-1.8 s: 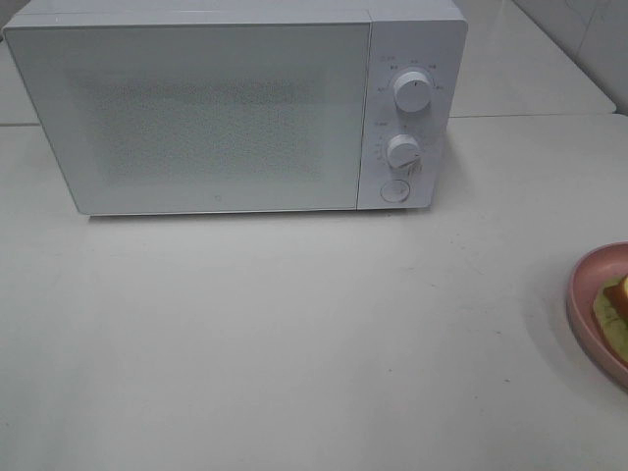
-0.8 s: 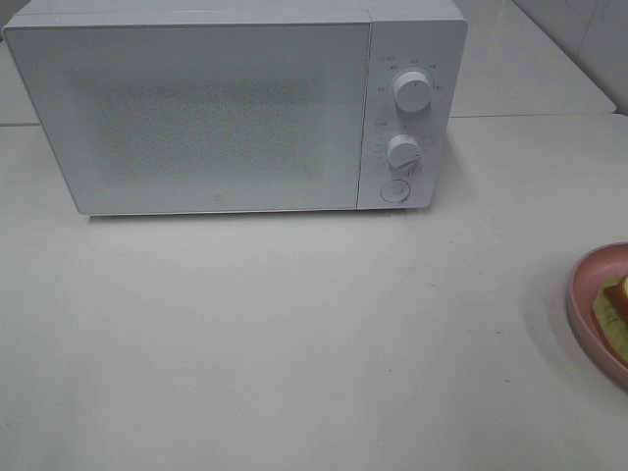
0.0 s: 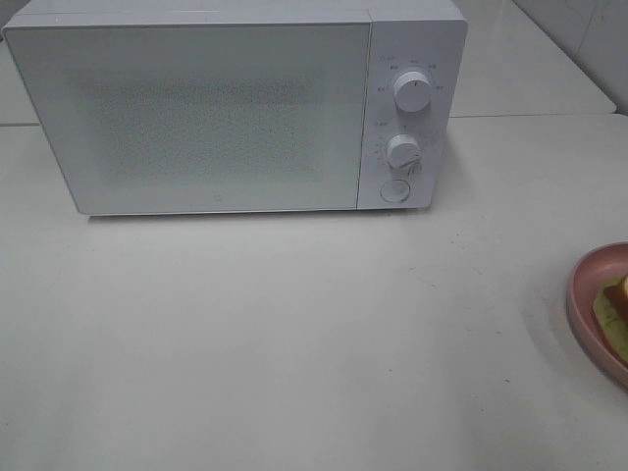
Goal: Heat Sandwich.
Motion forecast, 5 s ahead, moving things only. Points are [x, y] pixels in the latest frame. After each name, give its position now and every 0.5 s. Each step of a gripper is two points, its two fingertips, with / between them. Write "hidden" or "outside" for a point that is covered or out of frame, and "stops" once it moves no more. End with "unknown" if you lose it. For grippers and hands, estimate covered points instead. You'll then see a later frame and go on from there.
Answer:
black robot gripper: outside [595, 126]/[601, 120] [532, 144]/[539, 137] [474, 160]/[481, 154] [434, 191]/[442, 187] [417, 207]/[425, 204] [429, 200]/[435, 203] [446, 201]/[449, 209] [454, 210]/[456, 219] [432, 230]/[433, 238] [418, 210]/[419, 218]

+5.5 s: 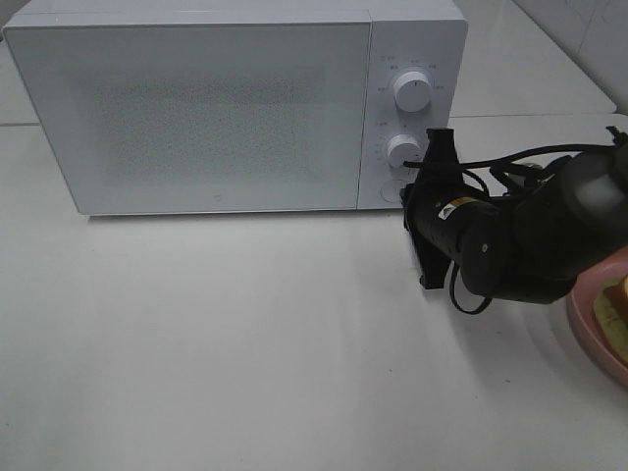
white microwave door: [199, 120] [199, 120] [199, 120] [190, 144] [151, 184] [115, 211] [110, 214] stops
black robot gripper: [403, 191]/[404, 198] [396, 189]/[397, 195] [391, 186]/[392, 193] [390, 184]/[391, 191] [390, 183]/[391, 189] [397, 182]/[398, 188] [410, 183]/[411, 190] [395, 182]/[400, 202] [385, 164]/[406, 231] [400, 204]/[440, 251] [454, 269]/[482, 283]

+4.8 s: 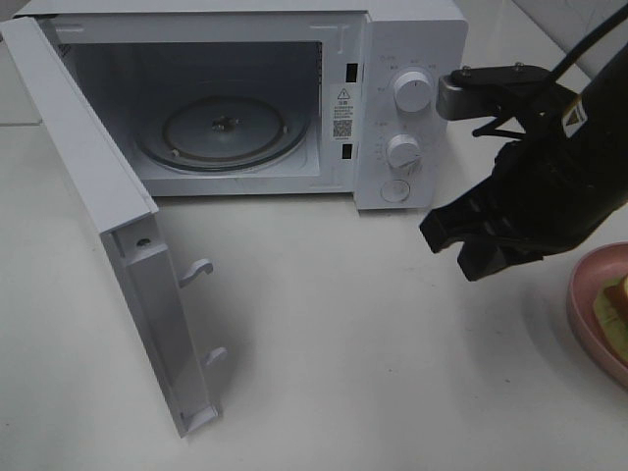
black robot gripper: [434, 243]/[470, 277] [486, 307]/[500, 292] [506, 300]/[535, 278] [518, 323]/[555, 293] [530, 345]/[576, 309] [530, 358]/[584, 320] [524, 363]/[587, 324] [535, 361]/[590, 328] [577, 360]/[601, 339] [589, 359]/[604, 343] [596, 360]/[608, 343]

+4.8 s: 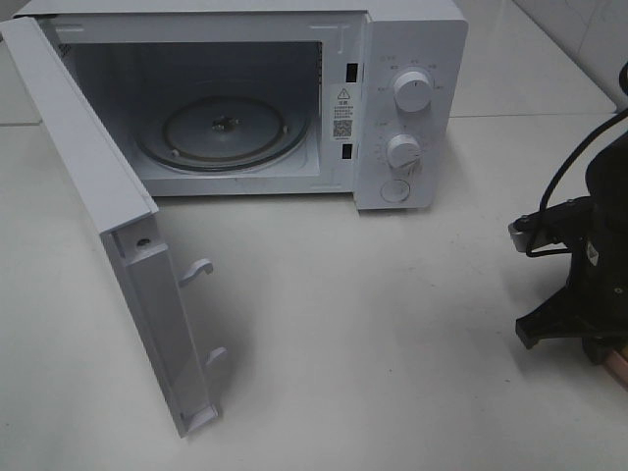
pink plate with sandwich: [626, 312] [626, 304] [626, 296] [626, 275] [626, 273] [587, 252] [546, 230] [485, 237] [430, 248] [404, 244] [388, 236]
black robot gripper: [596, 361]/[607, 345] [597, 357]/[609, 340] [599, 353]/[610, 336] [606, 336]/[618, 320] [604, 320]/[616, 302] [591, 299]/[600, 279] [578, 279]/[583, 256] [542, 283]/[548, 257] [505, 289]/[512, 264] [485, 282]/[491, 258] [469, 273]/[476, 250]

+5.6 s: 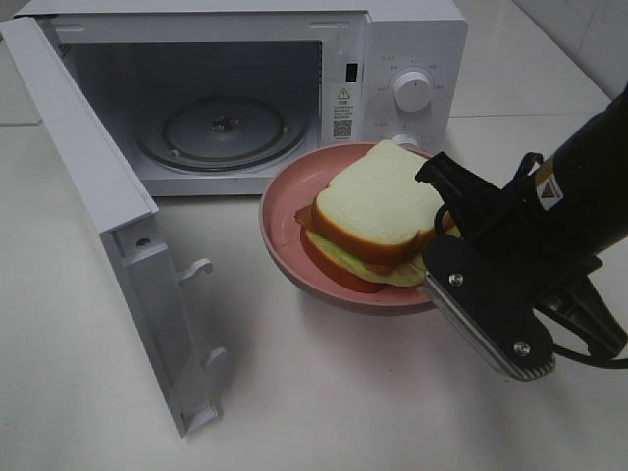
pink plate with sandwich: [369, 227] [325, 202] [273, 175] [237, 157] [219, 149] [203, 138] [200, 129] [200, 121] [199, 113] [208, 117] [210, 121]
black robot gripper: [451, 262]/[457, 240] [394, 234]/[400, 215] [334, 206]/[340, 187] [289, 188]/[295, 170] [263, 179]/[269, 162] [237, 169]/[243, 152] [225, 161]/[230, 145] [216, 153]/[220, 138] [208, 145]/[210, 131] [211, 148]/[213, 133] [216, 159]/[217, 135]

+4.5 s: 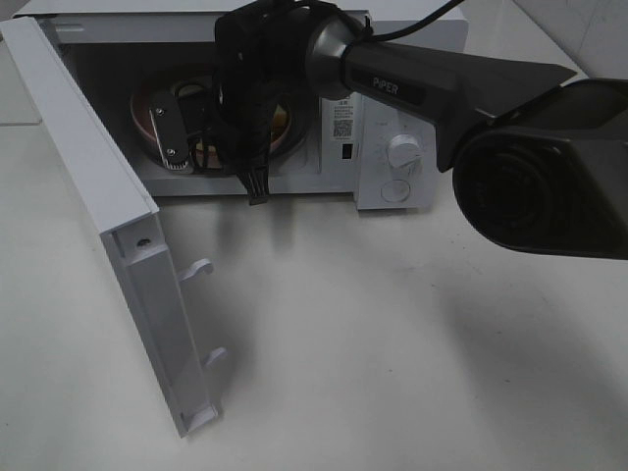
black robot gripper: [211, 148]/[213, 133] [216, 159]/[217, 135] [222, 171]/[222, 136] [246, 180]/[245, 131] [270, 189]/[268, 125] [306, 202]/[305, 126] [361, 235]/[366, 154] [445, 270]/[452, 215] [504, 299]/[514, 243] outside outside

